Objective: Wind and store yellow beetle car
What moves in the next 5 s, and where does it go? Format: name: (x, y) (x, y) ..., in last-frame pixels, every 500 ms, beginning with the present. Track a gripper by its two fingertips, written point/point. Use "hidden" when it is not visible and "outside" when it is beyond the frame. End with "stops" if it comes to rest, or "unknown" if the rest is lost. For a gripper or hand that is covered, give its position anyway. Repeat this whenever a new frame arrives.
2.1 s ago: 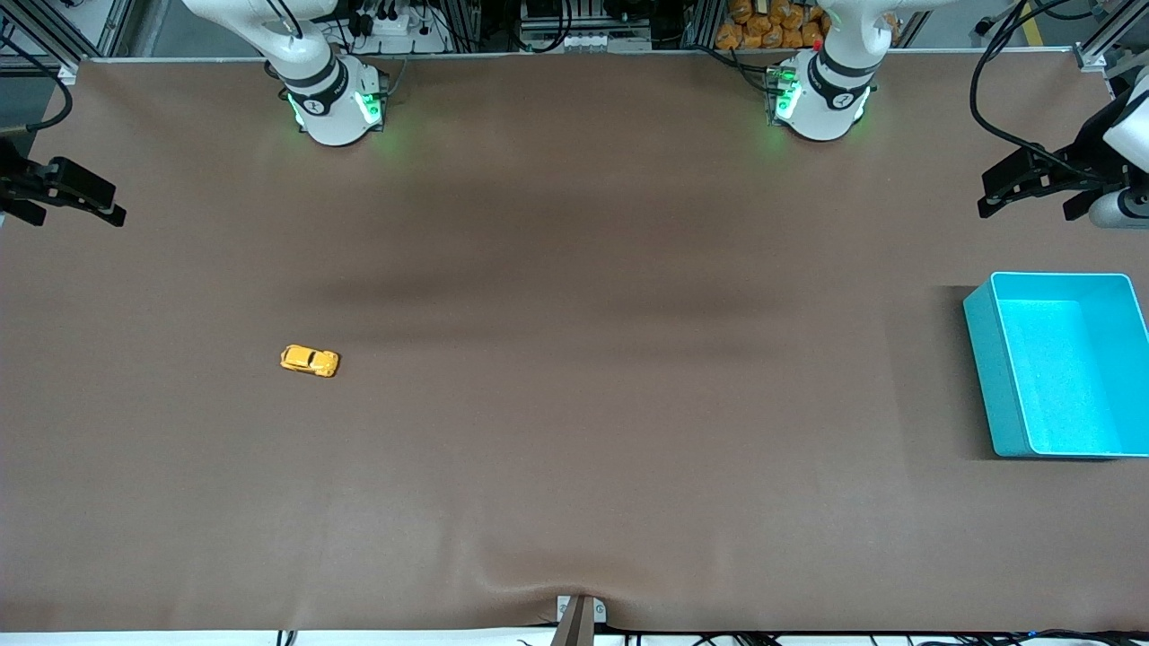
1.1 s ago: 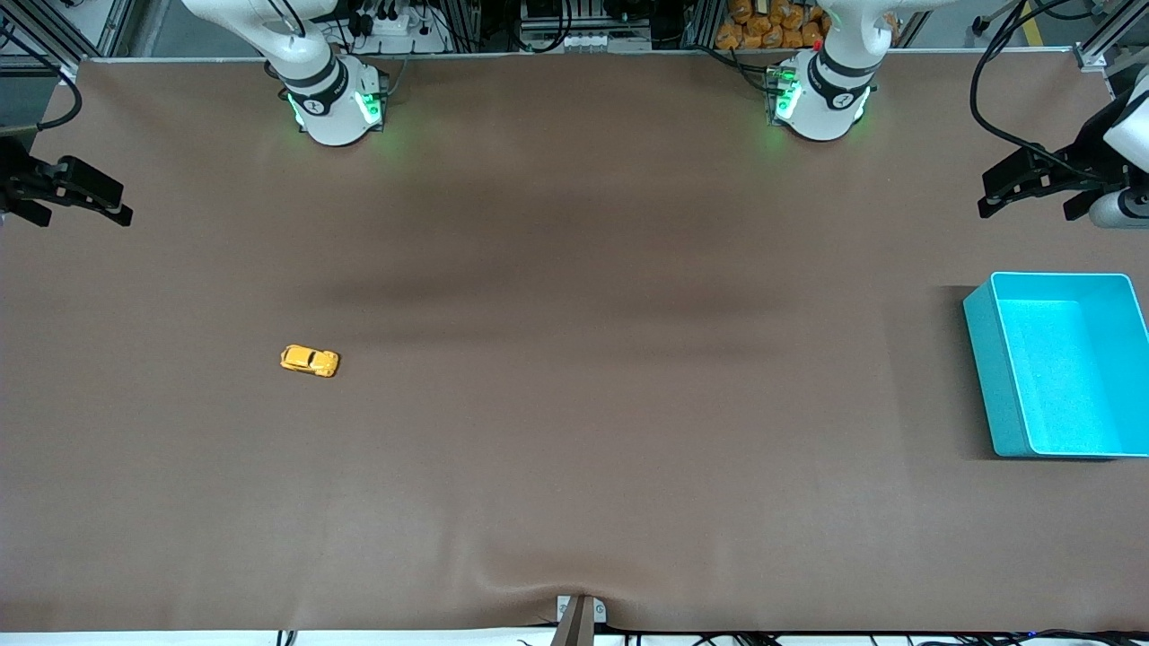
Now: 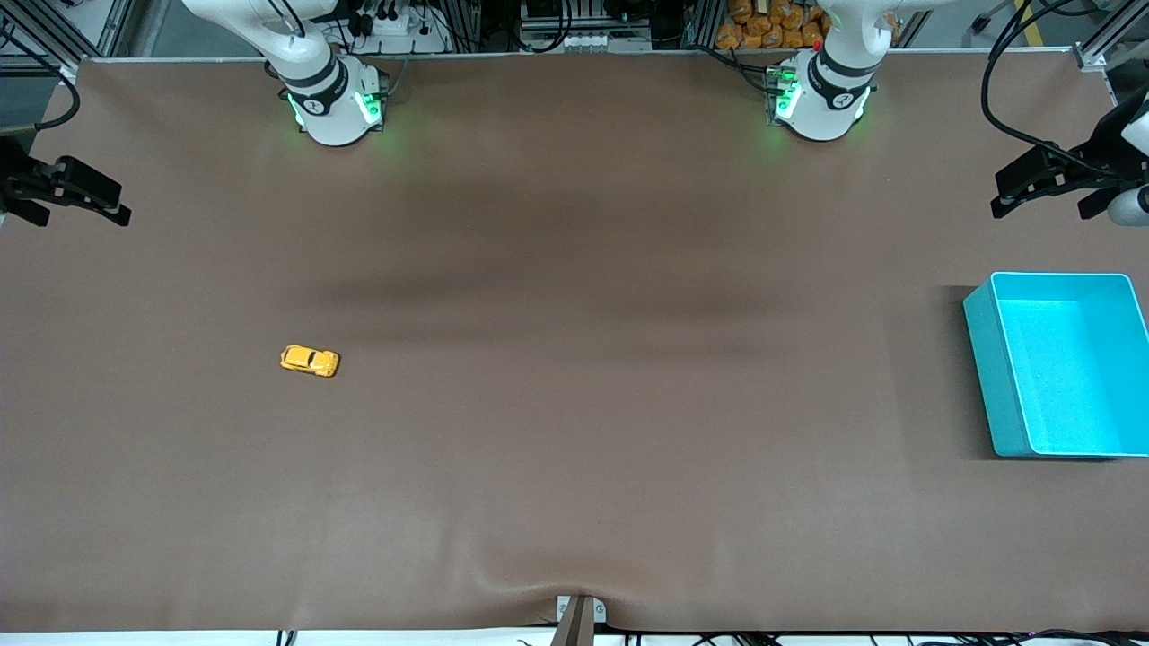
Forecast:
robot's left gripper: (998, 211)/(1077, 211) (992, 210)/(1070, 212) (989, 209)/(1066, 212) (987, 208)/(1062, 212) (1000, 209)/(1070, 211) (1021, 207)/(1090, 207) (1016, 209)/(1082, 208) (1005, 207)/(1067, 209) (1023, 207)/(1083, 208) stops
robot's right gripper: (51, 219)/(125, 218) (50, 219)/(124, 218) (50, 219)/(124, 219) (50, 219)/(124, 219) (49, 219)/(124, 219) (49, 220)/(123, 219) (49, 220)/(123, 219) (49, 221)/(123, 219) (45, 224)/(119, 221) (37, 239)/(111, 228) (96, 284)/(163, 254)

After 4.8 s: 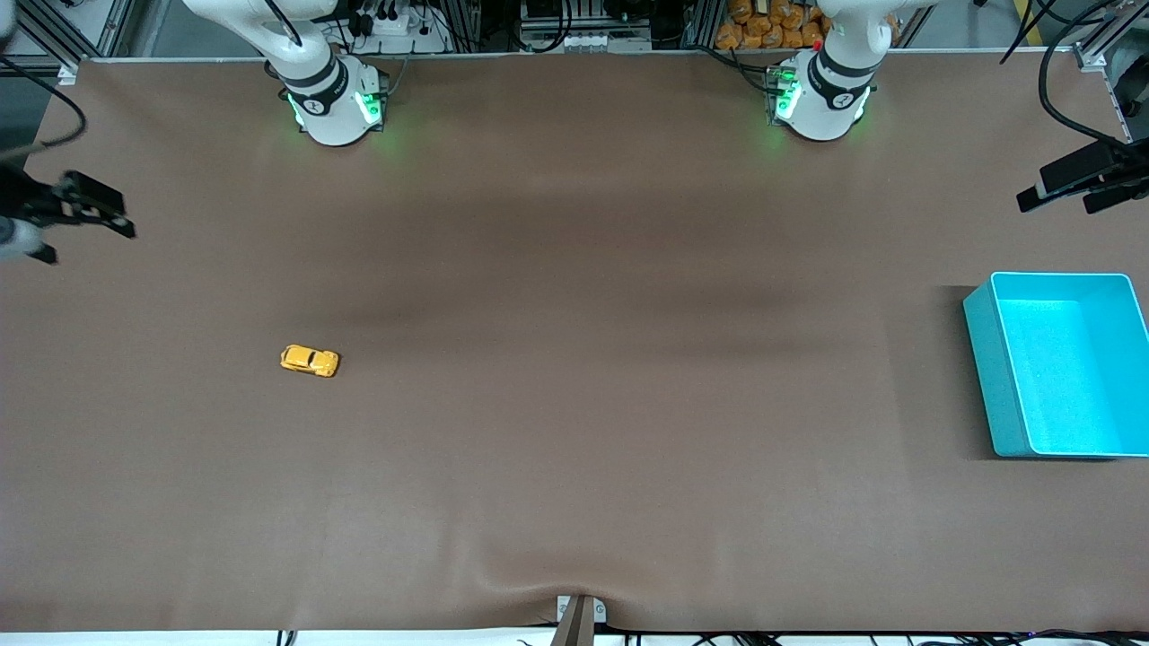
yellow beetle toy car: (309, 361) (309, 361) (309, 361) (309, 361) (309, 361) (309, 361) (307, 361) (299, 361) (288, 361) (274, 361) (247, 358)
robot's left gripper: (1023, 205)/(1083, 206) (1010, 204)/(1086, 209) (972, 203)/(1049, 212) (958, 205)/(1038, 215) (970, 209)/(1051, 217) (975, 210)/(1055, 217) (977, 210)/(1058, 217) (981, 211)/(1062, 217) stops
robot's right gripper: (60, 257)/(132, 233) (166, 326)/(217, 285) (241, 362)/(275, 318) (300, 365)/(314, 326) (307, 374)/(318, 339) (312, 372)/(321, 346) (310, 370)/(316, 350) (305, 369)/(310, 350) (291, 369)/(296, 350) (275, 368)/(280, 349) (249, 366)/(254, 347)

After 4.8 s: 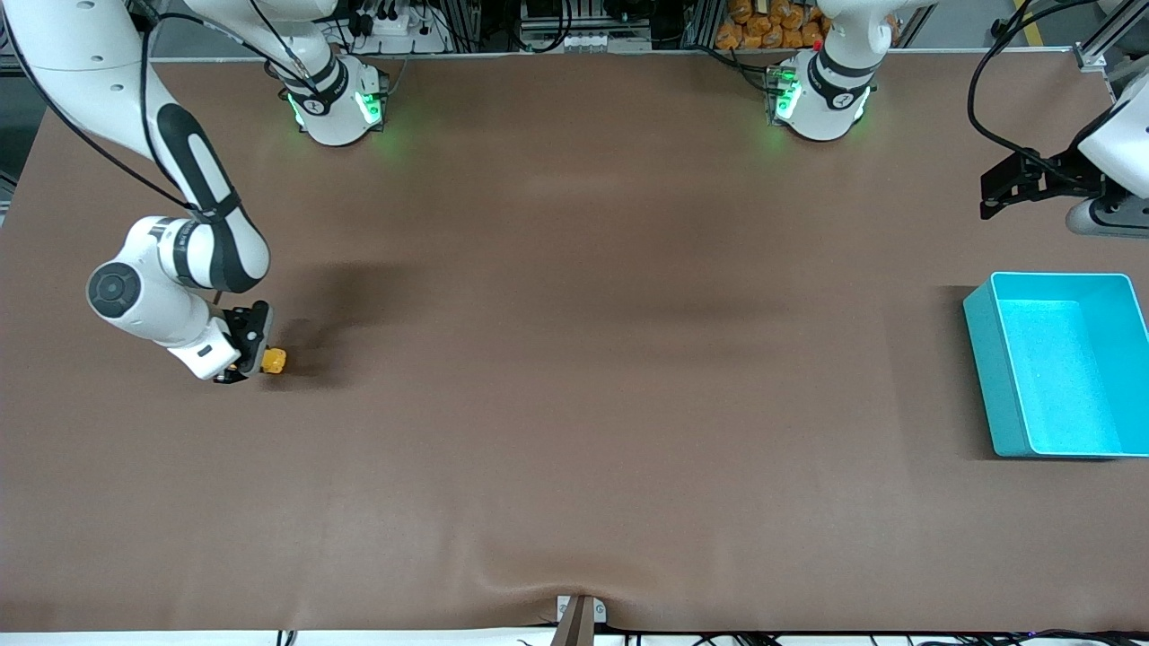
yellow beetle toy car: (257, 359) (225, 356) (218, 355) (322, 365) (606, 373) (808, 367) (933, 357) stops
robot's left gripper: (986, 212)/(1068, 218) (986, 212)/(1068, 218) (983, 218)/(1064, 224) (984, 219)/(1065, 225) (987, 222)/(1068, 229) (993, 225)/(1074, 230) (1001, 227)/(1082, 231) (1020, 261)/(1104, 262) (1015, 300)/(1098, 301) (1024, 312)/(1098, 304) (970, 327)/(1021, 304)
robot's right gripper: (260, 367)/(264, 348) (228, 364)/(233, 345) (196, 366)/(204, 341) (128, 394)/(143, 343) (84, 392)/(105, 340) (45, 405)/(78, 346) (32, 364)/(85, 307) outside/(44, 291) outside/(57, 283) (2, 285)/(85, 283) (34, 260)/(111, 261)

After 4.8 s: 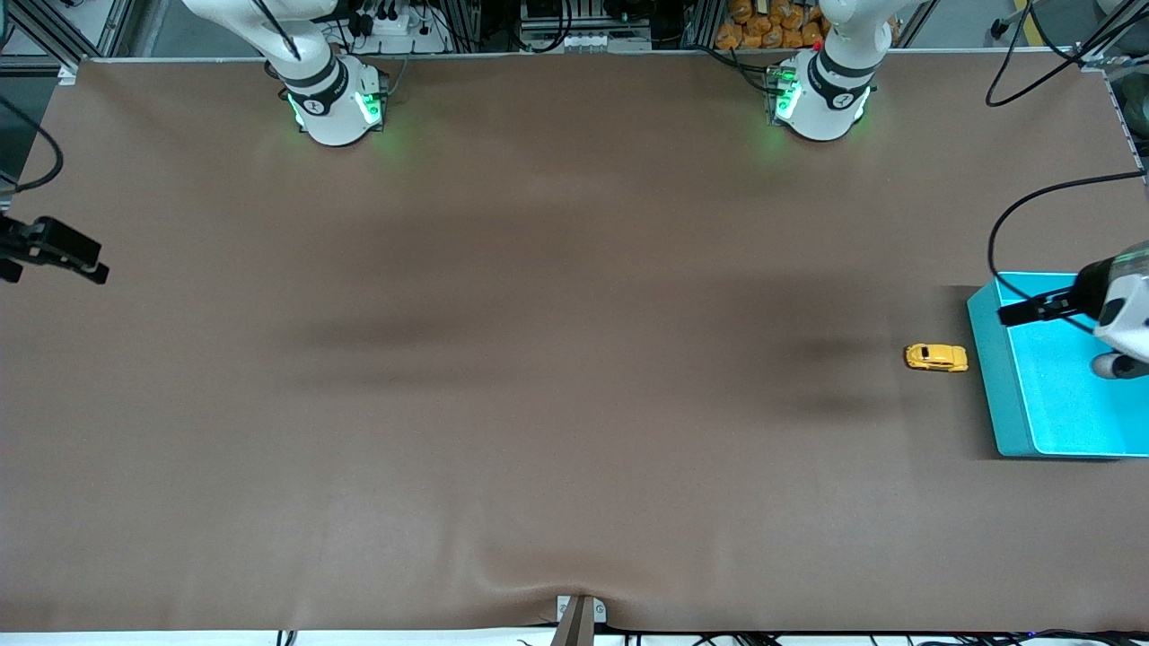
yellow beetle toy car: (935, 357) (935, 357) (935, 357) (935, 357) (935, 357) (938, 357) (946, 358) (991, 361) (1036, 363) (1085, 348) (1090, 352)
robot's left gripper: (1003, 317)/(1064, 301) (951, 340)/(990, 309) (936, 361)/(953, 321) (947, 374)/(949, 331) (941, 369)/(941, 327) (936, 373)/(936, 332) (944, 370)/(944, 350) (979, 374)/(982, 351) (1032, 374)/(1043, 353) (1073, 354)/(1092, 340) (1075, 355)/(1097, 348)
robot's right gripper: (23, 275)/(103, 276) (36, 259)/(114, 260) (39, 257)/(116, 257) (31, 254)/(108, 256) stops

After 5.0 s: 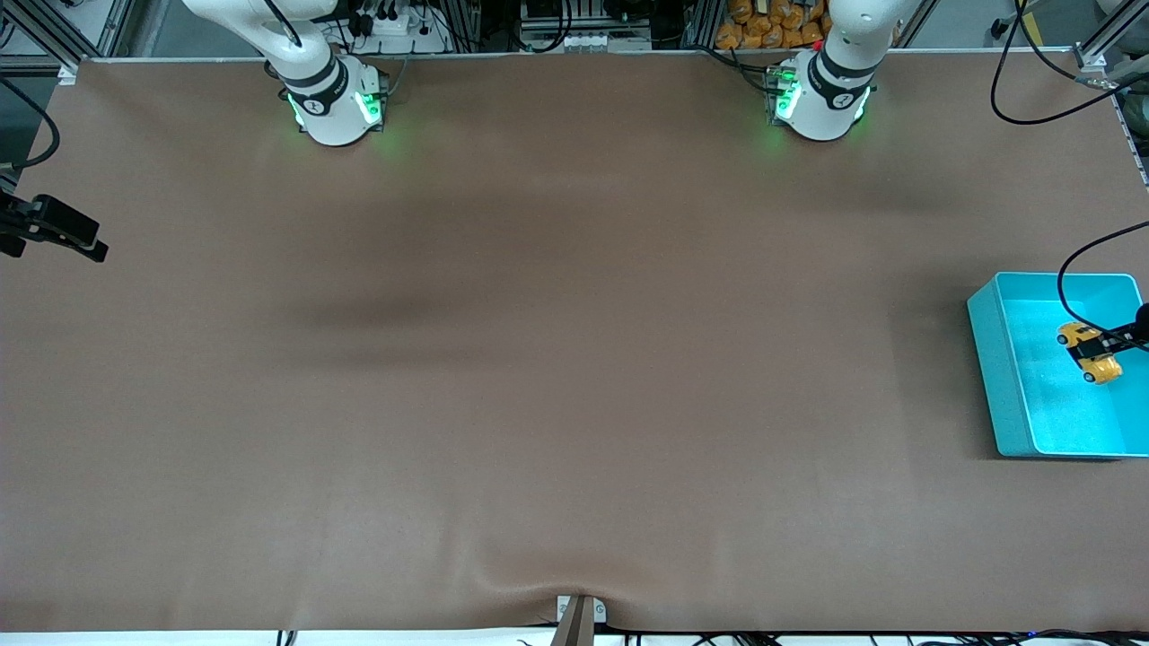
yellow beetle toy car: (1090, 352) (1088, 357) (1074, 354) (1065, 352) stops
robot's left gripper: (1075, 355)/(1097, 348) (1074, 356)/(1098, 354) (1053, 353)/(1077, 352) (1051, 349)/(1074, 348) (1065, 360)/(1118, 360) (1111, 363)/outside (1097, 339)/outside (1034, 310)/(1104, 309) (1006, 258)/(1078, 254) (1011, 184)/(1085, 183) (990, 175)/(1067, 182)

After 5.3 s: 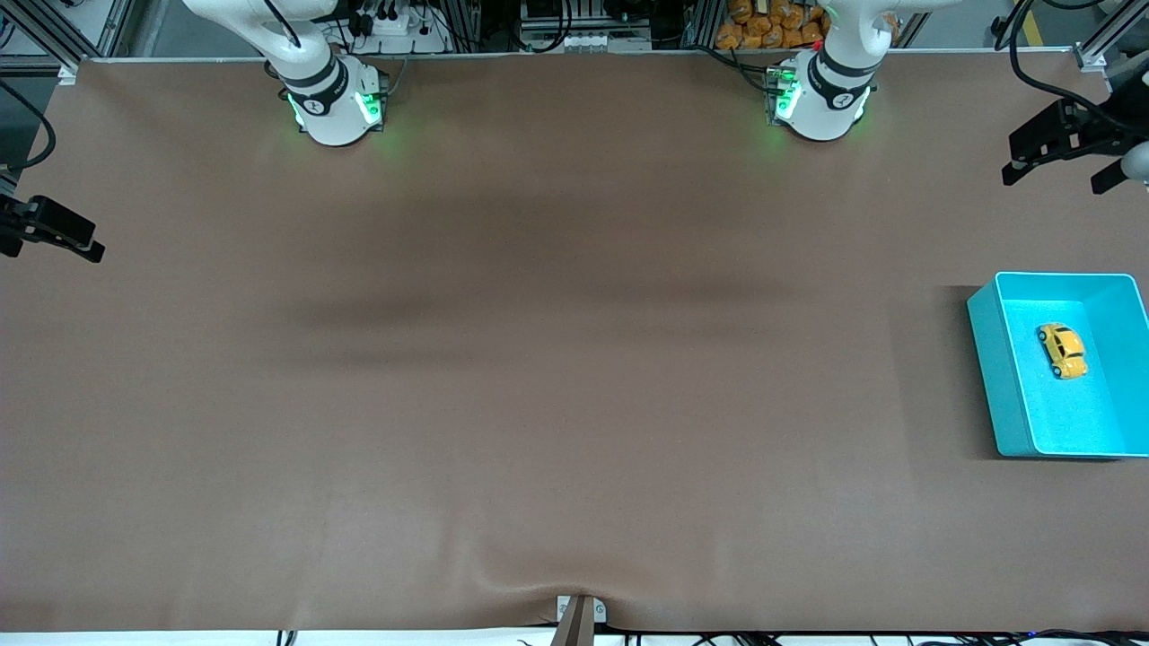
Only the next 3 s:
robot's left gripper: (1009, 179)/(1090, 187) (1006, 182)/(1086, 185) (1004, 200)/(1084, 201) (996, 198)/(1079, 198) stops

